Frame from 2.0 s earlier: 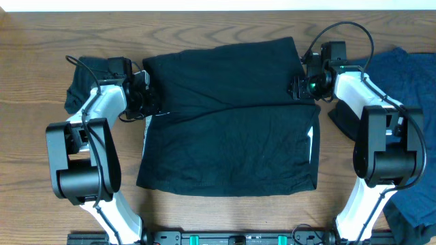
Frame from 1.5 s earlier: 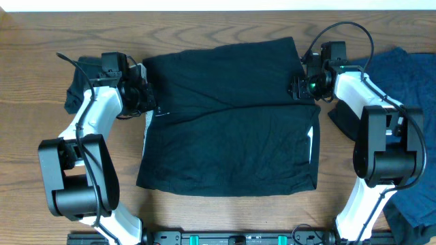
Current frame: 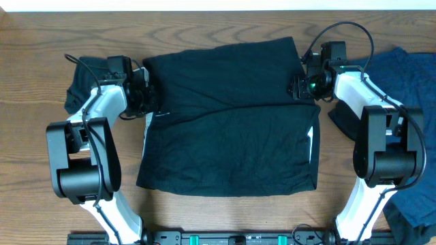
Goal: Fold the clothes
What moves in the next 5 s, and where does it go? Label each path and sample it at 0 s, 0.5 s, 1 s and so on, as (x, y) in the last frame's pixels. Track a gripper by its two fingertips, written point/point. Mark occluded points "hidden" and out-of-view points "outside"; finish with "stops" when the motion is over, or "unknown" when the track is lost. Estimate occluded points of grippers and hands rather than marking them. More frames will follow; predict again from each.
dark shorts: (230, 120) (230, 120) (229, 120) (228, 120) (228, 120) (231, 118) (236, 115) stops
robot's left gripper: (152, 107)/(160, 104) (157, 105)/(159, 105) (149, 103)/(150, 103) (140, 107)/(148, 104) (137, 114)/(149, 109) (138, 114)/(148, 110) (135, 111)/(147, 105) (128, 104)/(146, 96) (127, 119)/(152, 106) (128, 127)/(157, 111) (128, 127)/(157, 111)
robot's right gripper: (289, 90)/(306, 90) (289, 90)/(306, 90) (289, 90)/(306, 90) (290, 88)/(308, 88) (305, 102)/(306, 102) (302, 108)/(302, 108) (301, 96)/(310, 97) (312, 96)/(333, 102) (320, 140)/(343, 150) (313, 155)/(340, 169) (310, 165)/(333, 178)

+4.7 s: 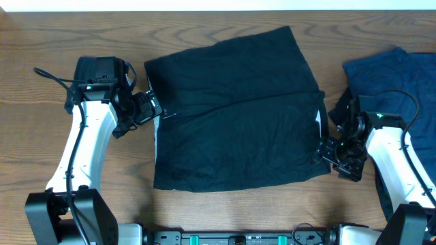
robot's left gripper: (128, 127)/(157, 111) (128, 127)/(157, 111) (128, 127)/(157, 111) (128, 127)/(157, 111) (128, 127)/(157, 111) (128, 127)/(157, 111) (129, 146)/(159, 130) (130, 156)/(159, 140) (130, 155)/(159, 140) (144, 163)/(175, 149) (142, 180)/(169, 158)
robot's right gripper: (313, 162)/(338, 176) (307, 170)/(330, 183) (314, 165)/(327, 172) (319, 168)/(326, 171) (314, 166)/(330, 175) (312, 164)/(331, 175) (312, 167)/(331, 178) (313, 165)/(331, 178) (315, 170)/(329, 180) (321, 173)/(324, 175) (320, 172)/(321, 172)

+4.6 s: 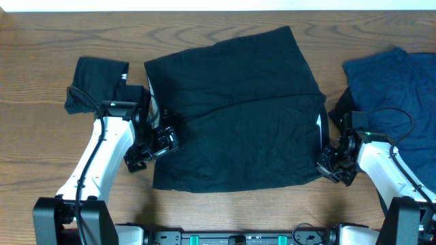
dark shorts: (238, 115) (238, 115) (238, 115) (238, 115) (237, 113) (236, 98) (239, 80) (239, 80) stops
robot's left gripper: (145, 167)/(175, 152) (142, 184)/(168, 160) (151, 190)/(168, 169) (160, 187)/(162, 184) (160, 182)/(161, 181) (155, 155)/(156, 155) (150, 97)/(150, 97) (146, 73)/(147, 73) (147, 70)/(147, 70) (150, 74)/(150, 73) (150, 71)/(150, 71)
robot's right gripper: (321, 172)/(324, 174) (320, 171)/(320, 172) (318, 170)/(319, 171) (317, 169)/(320, 171) (319, 167)/(319, 167) (330, 113)/(330, 113) (332, 60)/(332, 60) (304, 45)/(304, 45) (297, 36)/(297, 36) (293, 45)/(293, 45) (292, 46)/(292, 46)

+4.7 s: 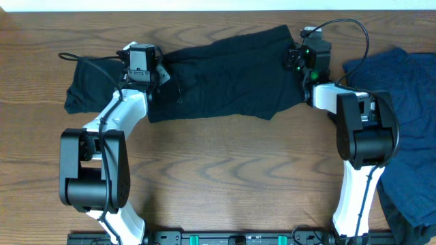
dark shorts: (237, 79) (238, 75) (238, 72) (238, 71) (238, 71) (238, 71) (238, 75) (241, 93) (243, 104) stops
robot's left gripper: (150, 71)/(150, 71) (148, 67)/(149, 67) (145, 59)/(146, 59) (143, 67)/(150, 62) (134, 61)/(156, 48) (156, 87)/(157, 87) (159, 96)/(160, 96) (158, 124)/(158, 123) (154, 124)/(155, 124) (151, 91)/(152, 91) (161, 84)/(162, 84)
robot's right gripper: (293, 45)/(293, 45) (291, 43)/(291, 43) (294, 19)/(294, 19) (285, 31)/(293, 31) (274, 29)/(301, 27) (288, 67)/(288, 67) (294, 94)/(294, 94) (302, 123)/(302, 123) (303, 129)/(303, 129) (302, 89)/(302, 89) (289, 80)/(289, 80)

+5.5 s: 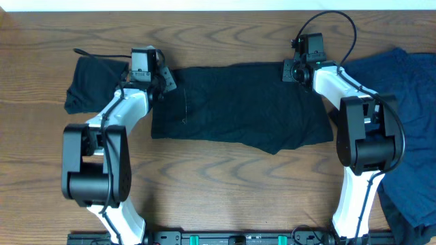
robot's left gripper: (164, 79)/(165, 79) (164, 78)/(165, 78) (134, 93)/(157, 85) (136, 108)/(165, 101) (138, 101)/(167, 93) (145, 114)/(172, 107) (146, 113)/(173, 106) (151, 113)/(177, 105) (156, 113)/(176, 107) (158, 113)/(171, 110) (165, 113)/(165, 113)
robot's right gripper: (289, 70)/(289, 70) (287, 67)/(291, 68) (275, 55)/(282, 54) (241, 87)/(247, 86) (243, 107)/(243, 107) (242, 108)/(242, 108) (242, 114)/(242, 114) (240, 114)/(240, 114) stops

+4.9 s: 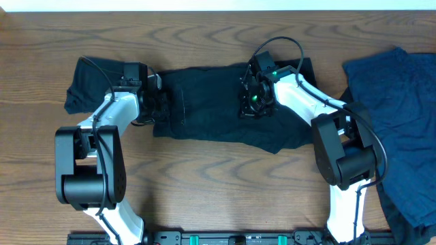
dark shorts: (243, 104) (243, 104) (244, 104) (243, 102) (234, 99) (233, 99) (231, 101) stops
robot's left gripper: (165, 113)/(165, 113) (160, 114)/(170, 112) (166, 114)/(167, 114) (163, 97)/(164, 97) (158, 77)/(159, 77) (163, 77)/(164, 77) (154, 101)/(155, 101) (121, 101)/(149, 94) (130, 111)/(156, 105) (134, 109)/(159, 103) (137, 108)/(159, 103)
robot's right gripper: (239, 116)/(240, 116) (239, 116)/(240, 116) (238, 115)/(238, 115) (240, 110)/(240, 110) (230, 116)/(230, 116) (217, 123)/(217, 123) stops

